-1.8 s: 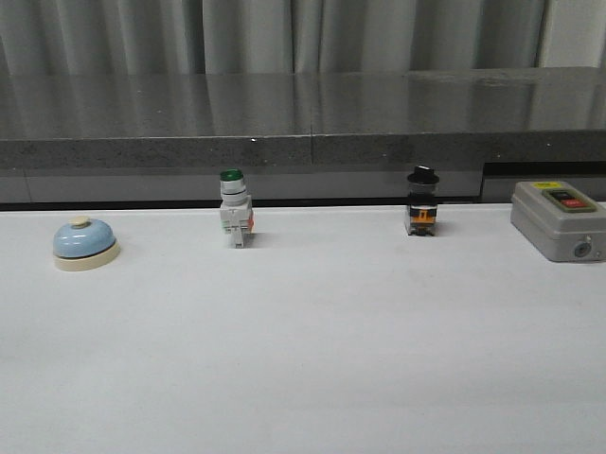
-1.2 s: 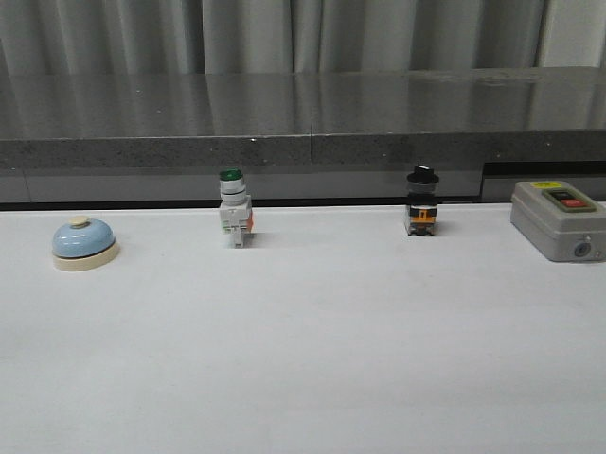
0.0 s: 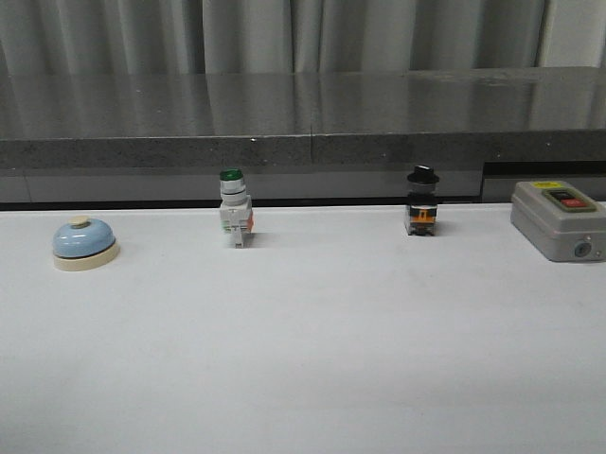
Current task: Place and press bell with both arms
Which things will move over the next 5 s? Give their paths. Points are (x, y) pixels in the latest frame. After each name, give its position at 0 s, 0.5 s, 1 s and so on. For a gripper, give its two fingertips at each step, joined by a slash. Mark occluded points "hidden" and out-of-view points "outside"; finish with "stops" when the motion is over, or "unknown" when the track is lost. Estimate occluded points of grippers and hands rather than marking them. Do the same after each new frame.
blue bell with cream base: (85, 244) (85, 244) (85, 244) (85, 244) (85, 244) (83, 244) (70, 208) (110, 121) (238, 219) (317, 288) (321, 304)
robot's left gripper: outside outside outside/(9, 87) (36, 157)/(98, 153) (59, 231)/(118, 229) (62, 253)/(115, 252) (59, 241)/(100, 242) (98, 129)/(141, 130) (270, 190)/(315, 200) (302, 302)/(346, 322) (300, 302)/(358, 327)

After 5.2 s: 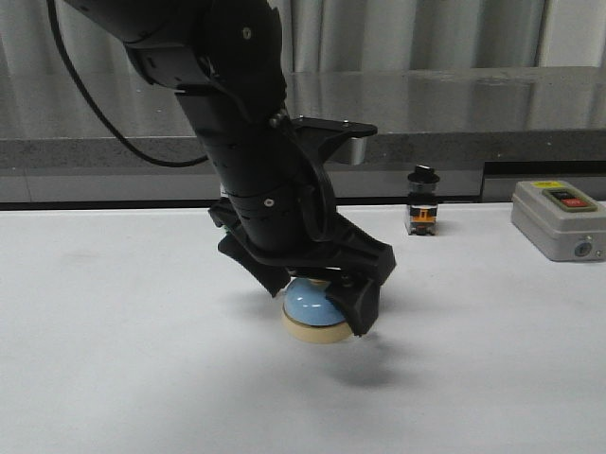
robot's left gripper: (296, 300)/(363, 329) (309, 167)/(386, 176) (86, 35)/(160, 23) outside outside outside outside outside outside outside outside

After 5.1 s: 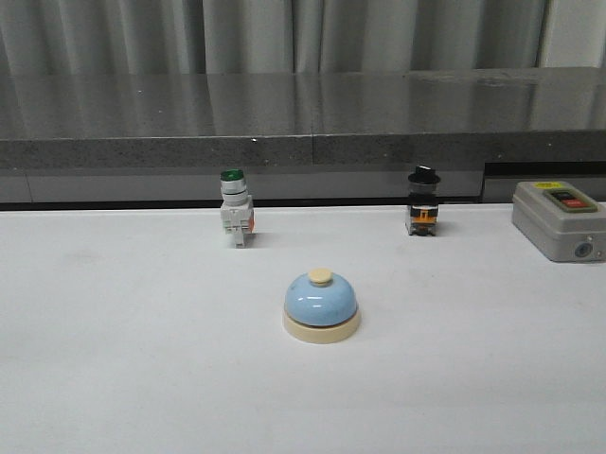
robot's right gripper: outside outside outside outside (576, 131)/(576, 131) (372, 213)/(372, 213) (318, 240)/(318, 240) (318, 272)/(318, 272) (339, 169)/(339, 169) (507, 46)/(507, 46) outside

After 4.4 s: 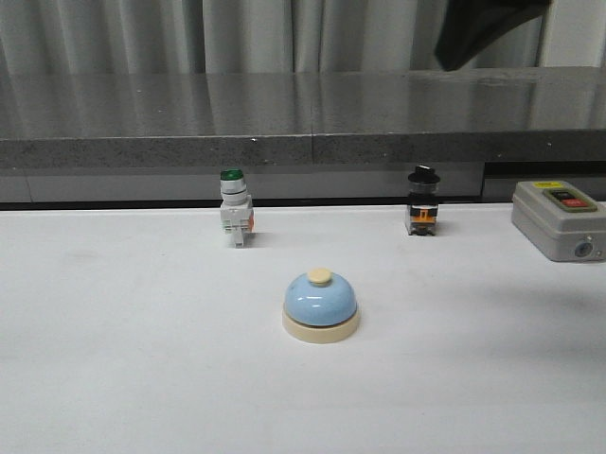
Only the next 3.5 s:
robot's right gripper: (455, 59)/(455, 59) outside outside outside outside outside outside outside

